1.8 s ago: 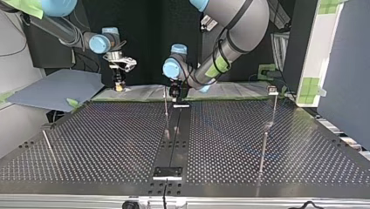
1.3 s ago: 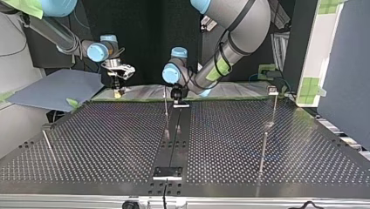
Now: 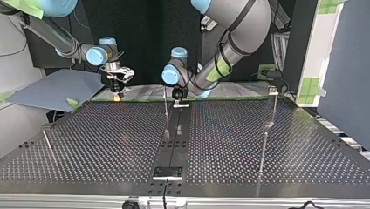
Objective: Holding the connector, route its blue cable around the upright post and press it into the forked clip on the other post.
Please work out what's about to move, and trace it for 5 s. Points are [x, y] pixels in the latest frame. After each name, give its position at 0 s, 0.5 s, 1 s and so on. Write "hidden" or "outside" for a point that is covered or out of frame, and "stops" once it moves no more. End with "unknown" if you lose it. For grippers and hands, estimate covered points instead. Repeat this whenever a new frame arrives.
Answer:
robot's left gripper: [178, 102] [180, 99] [179, 96] [174, 96] [173, 87] [176, 74] [178, 69] [180, 69] [183, 72] [174, 78] [172, 83]

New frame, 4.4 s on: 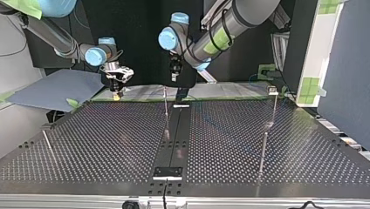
thin blue cable with connector: [201, 113] [201, 113] [201, 113] [201, 113] [201, 113] [201, 112] [201, 110] [202, 106] [203, 102] [206, 100] [209, 98]
robot's left gripper: [175, 77] [173, 81] [173, 85] [173, 83] [174, 82] [173, 81] [176, 75] [178, 71] [177, 66] stops
robot's right gripper: [118, 96] [118, 96] [119, 96] [119, 96] [119, 96] [120, 95] [121, 91] [127, 81] [127, 77] [128, 77] [133, 75]

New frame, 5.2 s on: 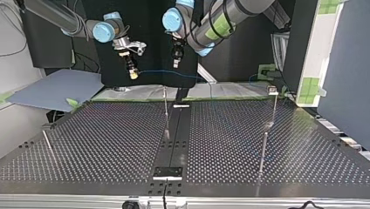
robot's left gripper: [176, 64] [177, 64] [180, 69] [182, 71] [181, 74] [181, 71] [177, 69] [175, 69] [177, 68] [175, 71] [179, 77]

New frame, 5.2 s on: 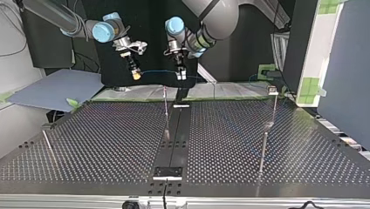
thin blue cable with connector: [214, 98] [214, 97] [215, 96] [215, 95] [215, 94] [214, 94] [213, 94] [211, 95] [208, 96] [206, 98] [205, 100]
robot's left gripper: [181, 79] [182, 83] [182, 84] [185, 84] [182, 84] [182, 84] [181, 85] [177, 83] [174, 86] [171, 88] [173, 90]
robot's right gripper: [138, 75] [137, 76] [136, 76] [137, 76] [137, 76] [136, 77] [133, 78] [130, 79] [126, 81] [123, 81] [126, 81]

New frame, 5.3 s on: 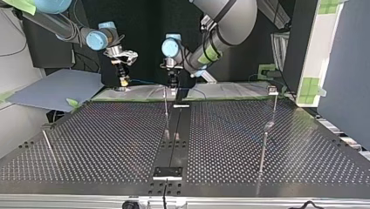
thin blue cable with connector: [205, 101] [203, 102] [202, 104] [201, 106] [200, 108] [200, 109] [200, 109] [200, 108] [199, 106] stops
robot's left gripper: [173, 94] [175, 94] [175, 97] [174, 101] [175, 102] [176, 101] [177, 99] [171, 95] [171, 85] [169, 81] [168, 78]
robot's right gripper: [126, 82] [125, 83] [124, 84] [122, 87] [120, 91] stops

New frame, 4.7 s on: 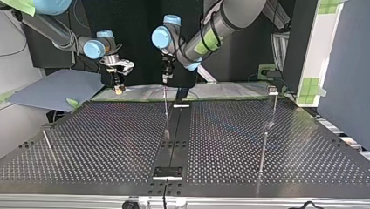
robot's left gripper: [167, 80] [168, 78] [172, 78] [167, 80] [169, 81] [170, 81] [171, 81] [171, 80] [167, 78] [168, 76] [173, 74]

